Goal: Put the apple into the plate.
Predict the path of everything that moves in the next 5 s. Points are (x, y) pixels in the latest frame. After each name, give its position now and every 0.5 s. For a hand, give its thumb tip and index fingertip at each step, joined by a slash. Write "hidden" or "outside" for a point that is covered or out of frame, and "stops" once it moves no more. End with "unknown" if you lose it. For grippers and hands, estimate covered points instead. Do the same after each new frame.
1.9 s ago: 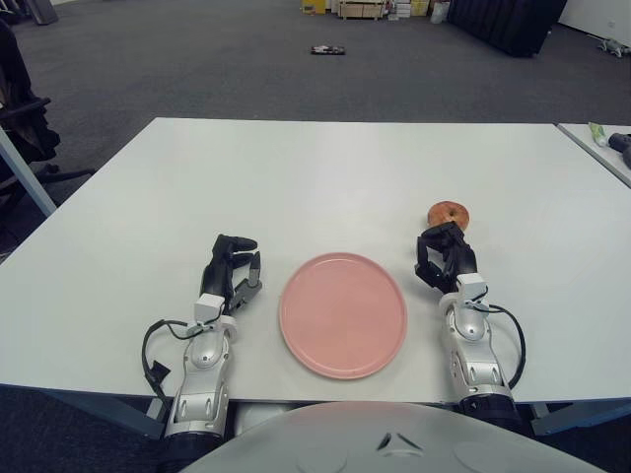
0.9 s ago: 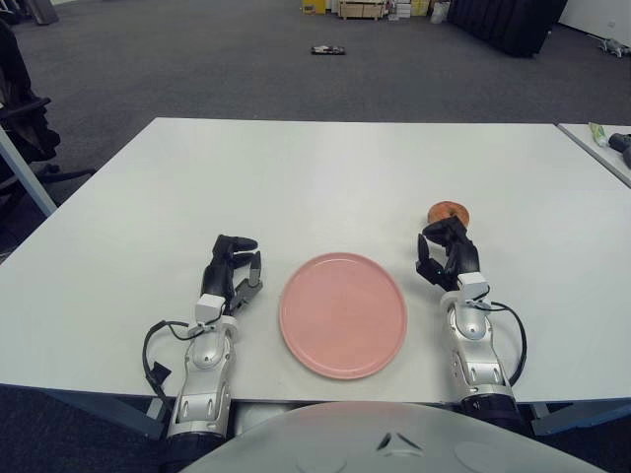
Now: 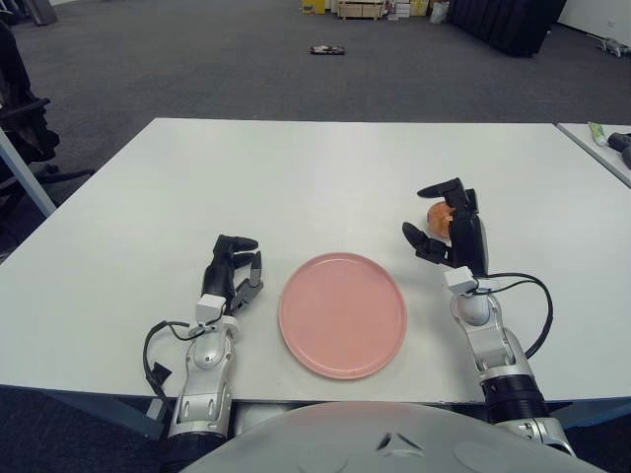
right robot hand: (404, 224)/(418, 193) (407, 205)/(442, 150) (409, 204)/(454, 143) (407, 212)/(453, 155) (410, 217)/(454, 163) (413, 229)/(457, 178) (420, 230)/(467, 189) (427, 231)/(477, 199) (433, 231)/(484, 207) (434, 229)/(479, 205) (434, 228)/(473, 204)

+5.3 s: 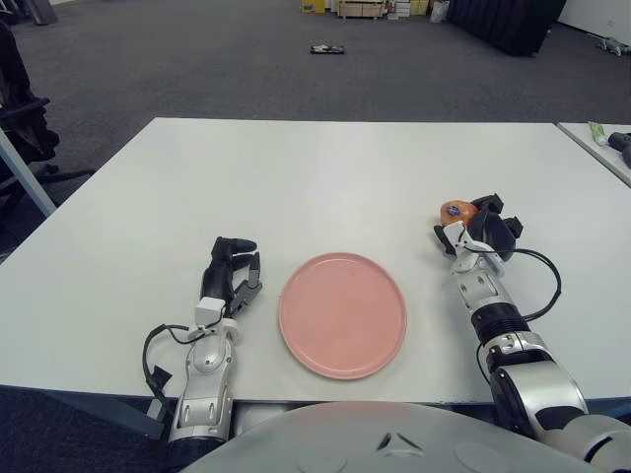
red apple: (459, 218) (461, 212) (461, 206) (442, 195) (398, 203) (367, 232) (351, 265) (354, 285) stops
pink plate: (342, 315) (342, 315) (342, 315) (342, 315) (342, 315) (342, 315) (342, 315) (344, 311) (345, 306) (347, 298) (347, 296)
right robot hand: (435, 227)/(470, 203) (435, 220)/(472, 198) (435, 213)/(471, 192) (416, 206)/(451, 176) (378, 223)/(399, 177) (358, 259)/(358, 205) (352, 296)/(334, 242) (360, 314)/(335, 265) (359, 317)/(333, 263) (360, 318)/(330, 248) (368, 308)/(342, 222)

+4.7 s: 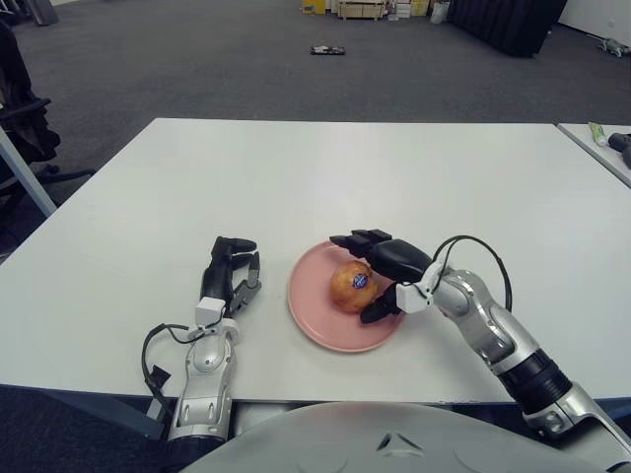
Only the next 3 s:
right robot hand: (361, 318)/(330, 238) (374, 301)/(350, 212) (396, 265)/(390, 188) (418, 223)/(424, 180) (431, 232)/(433, 204) (435, 233)/(431, 215) (437, 230)/(429, 219)

